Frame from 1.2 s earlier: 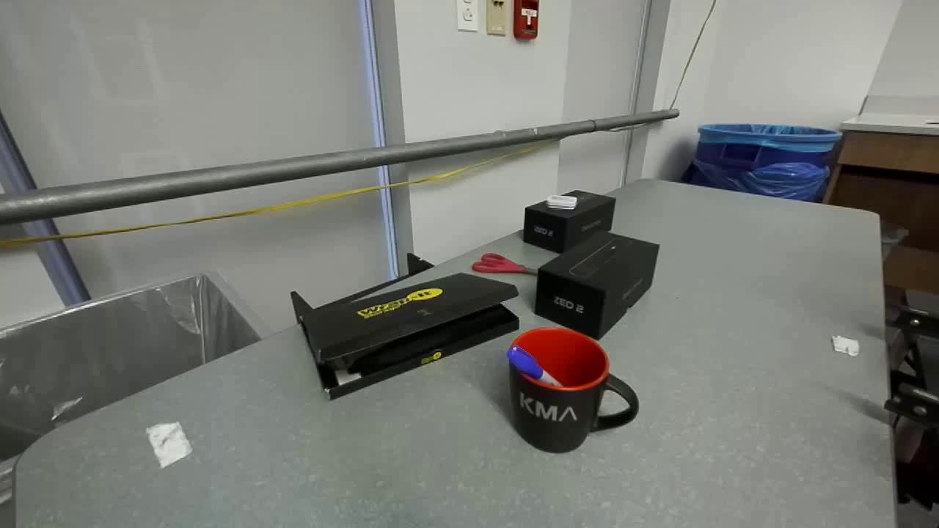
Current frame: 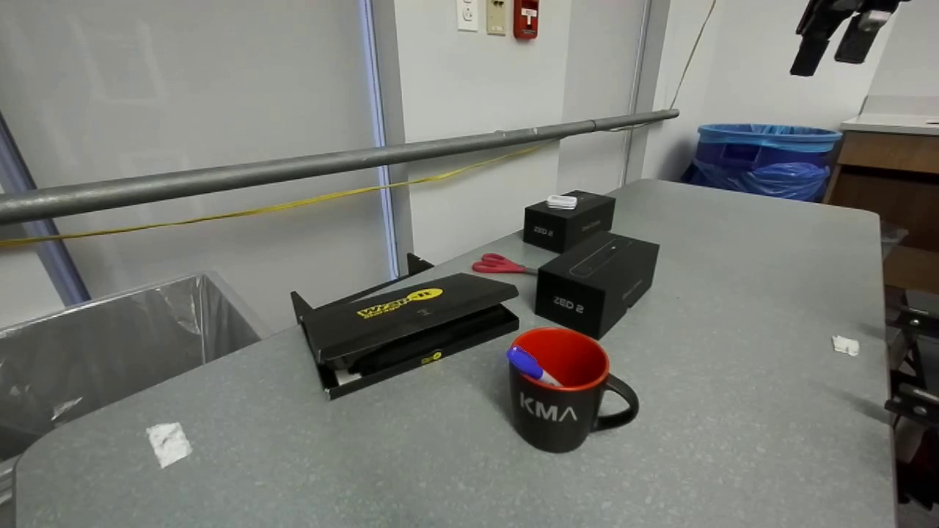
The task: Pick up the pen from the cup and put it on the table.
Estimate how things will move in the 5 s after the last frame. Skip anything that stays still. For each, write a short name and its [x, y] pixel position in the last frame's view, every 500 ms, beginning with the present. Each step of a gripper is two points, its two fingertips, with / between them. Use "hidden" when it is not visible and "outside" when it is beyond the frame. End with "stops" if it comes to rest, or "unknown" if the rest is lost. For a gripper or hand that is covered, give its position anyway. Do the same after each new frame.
marker pen with blue cap: [549, 383] [549, 383] [549, 383] [549, 383] [549, 383] [549, 383] [549, 383] [549, 383] [549, 383] [547, 380] [541, 351]
gripper: [803, 72]/[848, 60] [775, 78]/[817, 65] [682, 159]/[728, 163] [649, 197]/[696, 211] [637, 211]/[682, 230] [549, 278]/[585, 322] [516, 297]/[549, 347] [516, 321]/[561, 380] [517, 334]/[555, 383] [527, 361]/[537, 375] [517, 345]/[524, 354]

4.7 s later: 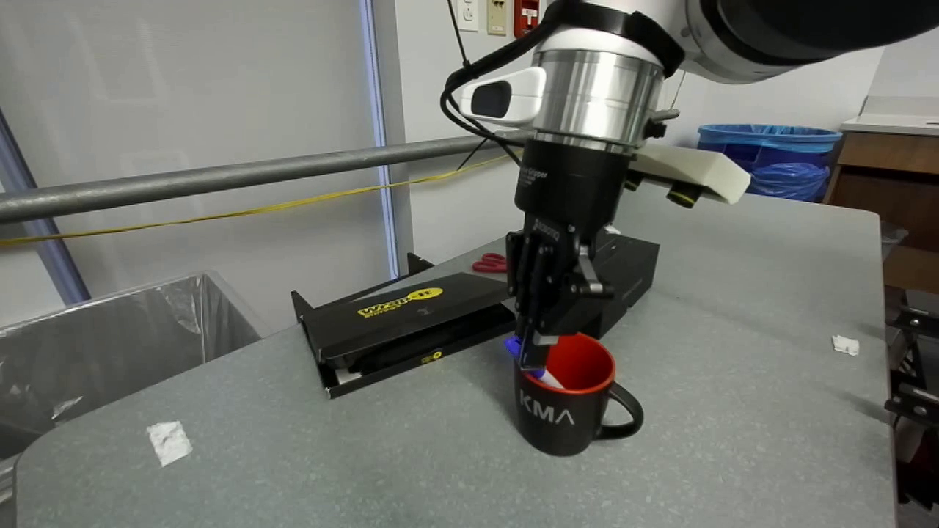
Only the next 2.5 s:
marker pen with blue cap: [544, 377] [537, 328] [635, 271] [726, 301] [718, 337] [709, 373]
gripper: [523, 354]/[529, 364] [512, 303]/[519, 312] [633, 200]/[644, 207] [717, 297]/[723, 304] [675, 340]/[680, 350] [650, 316]/[666, 350]

